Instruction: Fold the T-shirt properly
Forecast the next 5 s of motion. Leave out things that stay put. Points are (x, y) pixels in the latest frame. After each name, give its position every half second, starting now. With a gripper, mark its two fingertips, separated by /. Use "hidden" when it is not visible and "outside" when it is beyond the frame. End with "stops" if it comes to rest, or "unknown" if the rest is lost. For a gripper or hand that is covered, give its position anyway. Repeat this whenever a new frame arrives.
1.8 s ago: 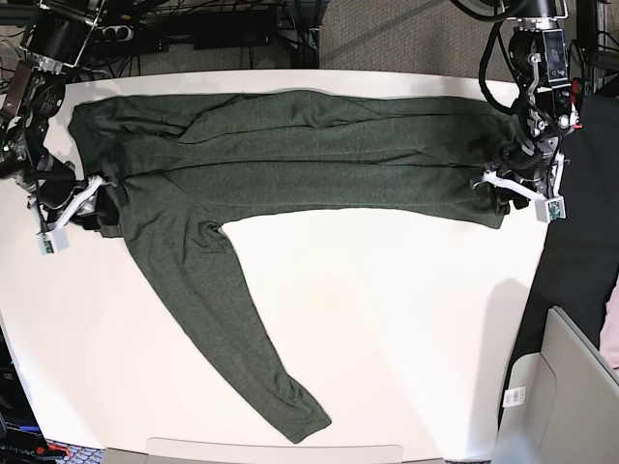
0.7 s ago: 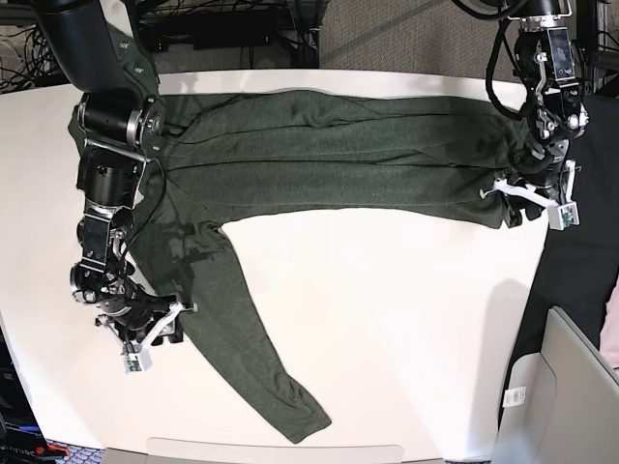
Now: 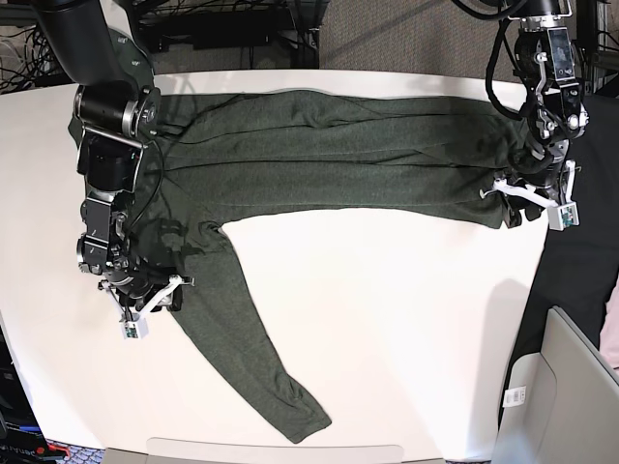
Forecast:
dark green long-sleeve T-shirt: (266, 193) (269, 191) (268, 191) (268, 191) (267, 191) (268, 191) (270, 189) (273, 184) (281, 172) stops
robot's right gripper: (181, 300)/(166, 300) (203, 288)/(201, 289) (208, 275)/(206, 276) (185, 288)/(182, 289) (186, 288)/(159, 292) (205, 287)/(179, 290) (222, 275)/(221, 275) (231, 254)/(229, 255) (304, 176)/(303, 177) (285, 126)/(284, 128) (254, 127)/(246, 136)

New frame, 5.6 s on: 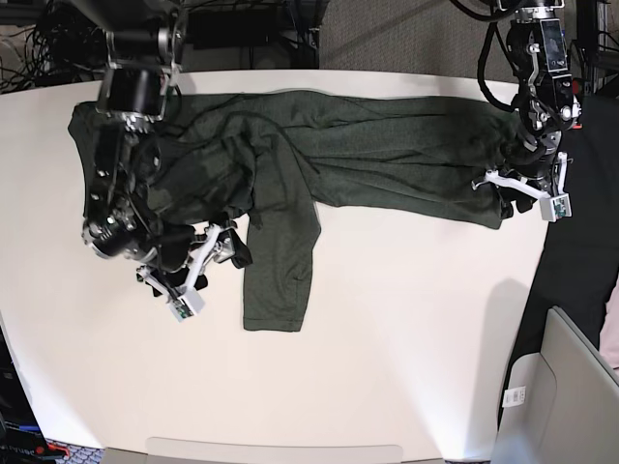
robot's left gripper: (516, 210)/(499, 215) (513, 210)/(496, 215) (513, 210)/(496, 215) (513, 210)/(496, 215) (514, 211)/(497, 216) (522, 212)/(505, 217) (553, 199)/(537, 207) (553, 200)/(537, 208) (553, 197)/(537, 205) (545, 174)/(522, 182) (528, 181)/(502, 182)
robot's right gripper: (244, 252)/(206, 272) (277, 292)/(240, 308) (290, 292)/(254, 302) (320, 266)/(304, 274) (324, 258)/(322, 259) (409, 215)/(408, 218) (448, 194)/(447, 198) (475, 167)/(475, 171) (474, 215)/(467, 247) (281, 201)/(267, 227) (224, 167)/(207, 191)

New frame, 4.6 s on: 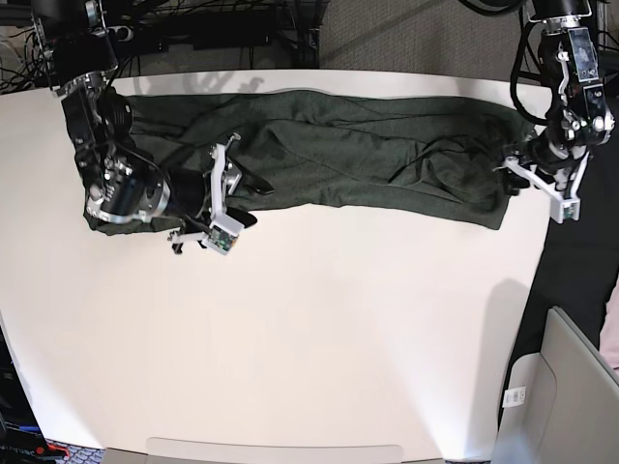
dark green long-sleeve T-shirt: (286, 157) (286, 157) (286, 157) (286, 157) (285, 157) (284, 157) (280, 157) (266, 158) (235, 158) (225, 157) (215, 157)
robot's left gripper: (537, 182)/(512, 187) (531, 176)/(506, 178) (547, 173)/(515, 176) (536, 160)/(505, 159) (511, 163)/(483, 165) (481, 171)/(458, 175) (470, 171)/(467, 171) (433, 188)/(429, 188) (351, 185)/(347, 185) (287, 184)/(284, 183) (241, 179)/(236, 177)
robot's right gripper: (267, 189)/(253, 214) (219, 165)/(202, 189) (220, 161)/(203, 185) (220, 161)/(203, 185) (220, 161)/(203, 185) (220, 161)/(204, 185) (208, 163)/(195, 181) (149, 174)/(148, 175) (145, 164)/(144, 165) (145, 164)/(144, 165) (144, 171)/(143, 172)

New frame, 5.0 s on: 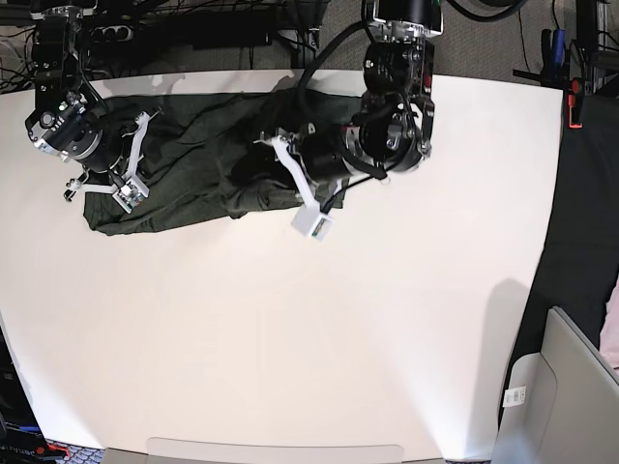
dark green long-sleeve T-shirt: (215, 157) (214, 157) (214, 157) (214, 157) (214, 157) (240, 164) (266, 171) (267, 171) (266, 171) (270, 170) (280, 169)
robot's left gripper: (241, 179)/(236, 177) (228, 181)/(223, 178) (303, 225)/(283, 219) (359, 168)/(335, 161) (347, 158)/(324, 154) (322, 157)/(316, 157) (384, 190)/(379, 190) (383, 189)/(378, 188) (382, 183)/(376, 183) (381, 183)/(376, 182) (382, 176)/(377, 175)
robot's right gripper: (144, 171)/(143, 172) (146, 172)/(145, 173) (147, 176)/(147, 177) (147, 182)/(146, 183) (147, 180)/(147, 181) (113, 186)/(112, 187) (122, 173)/(121, 174) (139, 162)/(124, 168) (148, 153)/(120, 160) (189, 169)/(162, 172) (234, 167)/(209, 170)

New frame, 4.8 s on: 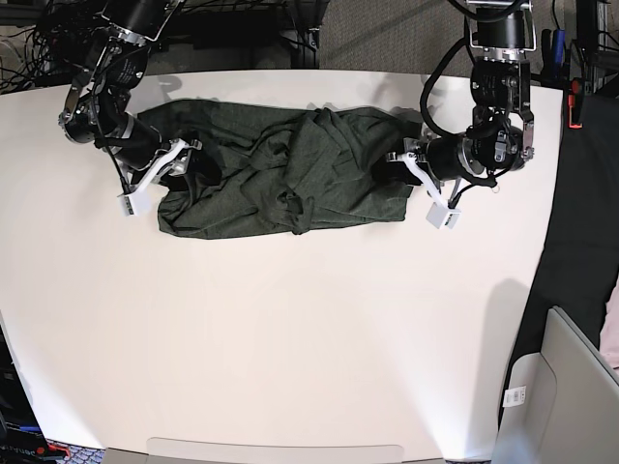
dark green long-sleeve T-shirt: (276, 169) (285, 169) (278, 165) (305, 171) (324, 178) (330, 180) (336, 180) (346, 183) (357, 186) stops
robot's left gripper: (382, 176)/(377, 175) (382, 176)/(377, 175) (373, 175)/(368, 175) (360, 173)/(355, 173) (356, 174)/(351, 174) (352, 176)/(348, 176) (354, 176)/(349, 176) (382, 183)/(378, 183) (390, 185)/(383, 187) (435, 192)/(421, 198) (407, 198)/(389, 196)
robot's right gripper: (218, 167)/(192, 170) (230, 162)/(225, 162) (205, 171)/(203, 171) (285, 196)/(283, 197) (335, 209)/(333, 210) (369, 188)/(367, 190) (374, 192)/(356, 213) (319, 195)/(300, 213) (294, 194)/(273, 211) (291, 194)/(270, 212) (227, 219)/(205, 230)

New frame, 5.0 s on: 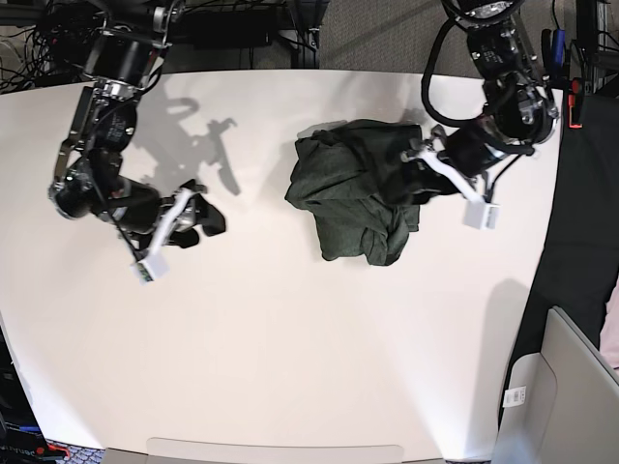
robot's left gripper: (407, 198)/(389, 196) (329, 195)/(307, 184) (304, 186)/(285, 167) (299, 190)/(281, 172) (304, 185)/(287, 169) (306, 181)/(297, 171) (336, 210)/(330, 206) (398, 214)/(391, 211) (405, 220)/(384, 214) (374, 222)/(341, 211) (388, 221)/(355, 213)
robot's right gripper: (227, 219)/(205, 230) (199, 216)/(177, 226) (201, 218)/(178, 228) (206, 218)/(183, 228) stops

